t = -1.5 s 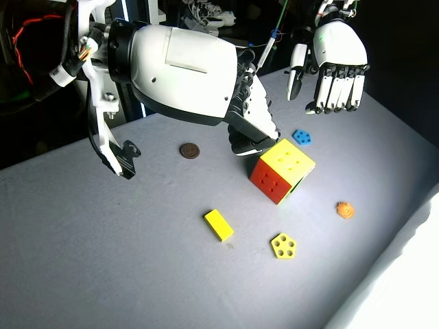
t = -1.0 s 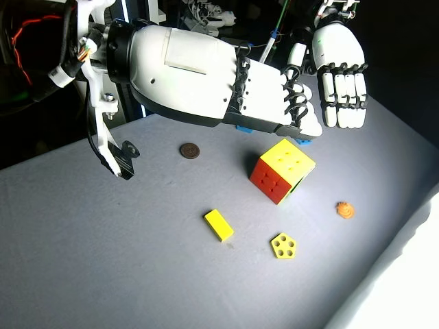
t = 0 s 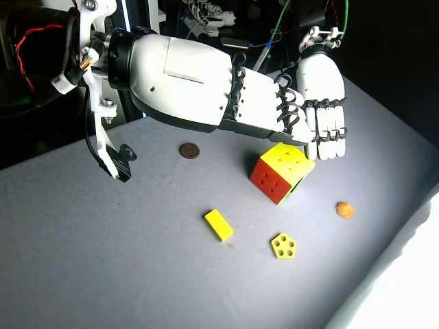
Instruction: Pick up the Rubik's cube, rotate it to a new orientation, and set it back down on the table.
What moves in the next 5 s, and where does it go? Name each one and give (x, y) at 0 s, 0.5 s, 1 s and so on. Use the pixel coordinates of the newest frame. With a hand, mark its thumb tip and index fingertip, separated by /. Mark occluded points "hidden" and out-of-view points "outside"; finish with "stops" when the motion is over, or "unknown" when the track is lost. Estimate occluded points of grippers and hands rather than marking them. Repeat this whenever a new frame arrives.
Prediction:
Rubik's cube: (282, 171) (282, 171) (282, 171) (282, 171) (282, 171) (282, 171) (281, 169) (279, 165) (276, 157) (273, 147) (273, 145)
left robot hand: (226, 106)/(303, 102) (226, 106)/(303, 102) (226, 106)/(303, 103) (226, 106)/(303, 103) (226, 106)/(303, 102) (226, 107)/(302, 104) (225, 109)/(298, 108) (224, 112)/(292, 114) (222, 114)/(287, 119) (219, 117)/(282, 122) (221, 117)/(276, 120)
right robot hand: (273, 119)/(311, 159) (271, 128)/(311, 168) (268, 137)/(311, 178) (266, 146)/(311, 187) (267, 149)/(314, 192) (268, 151)/(315, 194) (269, 148)/(311, 190) (270, 144)/(305, 183) (267, 133)/(301, 175) (261, 119)/(298, 167) (262, 117)/(299, 165)

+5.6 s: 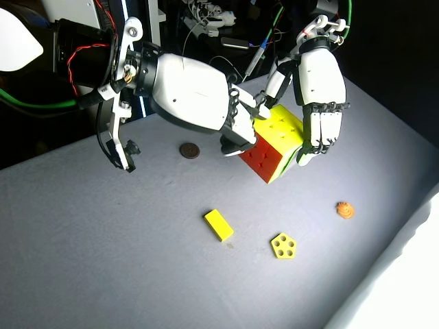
Rubik's cube: (274, 144) (275, 144) (276, 143) (277, 144) (277, 144) (279, 144) (282, 144) stops
left robot hand: (223, 118)/(269, 117) (221, 122)/(265, 125) (220, 121)/(262, 124) (220, 122)/(259, 124) (220, 124)/(256, 126) (220, 126)/(255, 129) (223, 128)/(257, 132) (226, 131)/(259, 134) (229, 134)/(261, 137) (231, 136)/(262, 138) (230, 139)/(261, 138)
right robot hand: (263, 114)/(301, 164) (263, 115)/(302, 164) (262, 115)/(303, 164) (262, 117)/(303, 164) (261, 119)/(304, 164) (262, 121)/(307, 165) (264, 123)/(310, 165) (266, 124)/(313, 165) stops

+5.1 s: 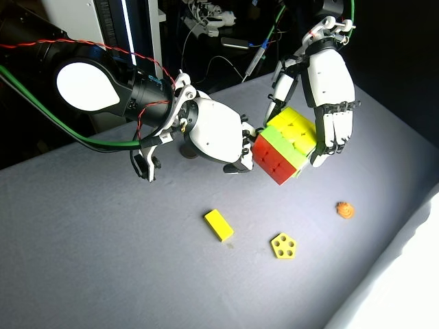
Rubik's cube: (285, 145) (287, 146) (289, 146) (285, 145) (280, 143) (276, 148) (268, 151) (259, 155) (259, 159) (260, 159) (261, 162)
left robot hand: (230, 139)/(261, 138) (231, 141)/(260, 141) (234, 142)/(263, 142) (222, 144)/(257, 151) (209, 145)/(250, 160) (210, 140)/(258, 149) (213, 134)/(267, 140) (216, 130)/(274, 136) stops
right robot hand: (265, 124)/(315, 165) (267, 125)/(317, 165) (269, 125)/(320, 165) (265, 122)/(313, 165) (262, 119)/(307, 164) (259, 124)/(303, 168) (254, 128)/(294, 170) (249, 132)/(284, 172) (250, 136)/(285, 175) (251, 136)/(288, 176) (249, 135)/(296, 178)

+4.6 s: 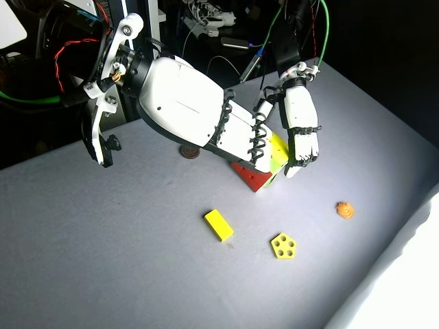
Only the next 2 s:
left robot hand: (215, 131)/(272, 138) (215, 131)/(271, 138) (213, 131)/(259, 139) (212, 131)/(248, 139) (211, 132)/(241, 139)
right robot hand: (251, 136)/(289, 176) (248, 135)/(298, 178) (246, 126)/(284, 167) (243, 117)/(270, 155) (241, 111)/(261, 148)

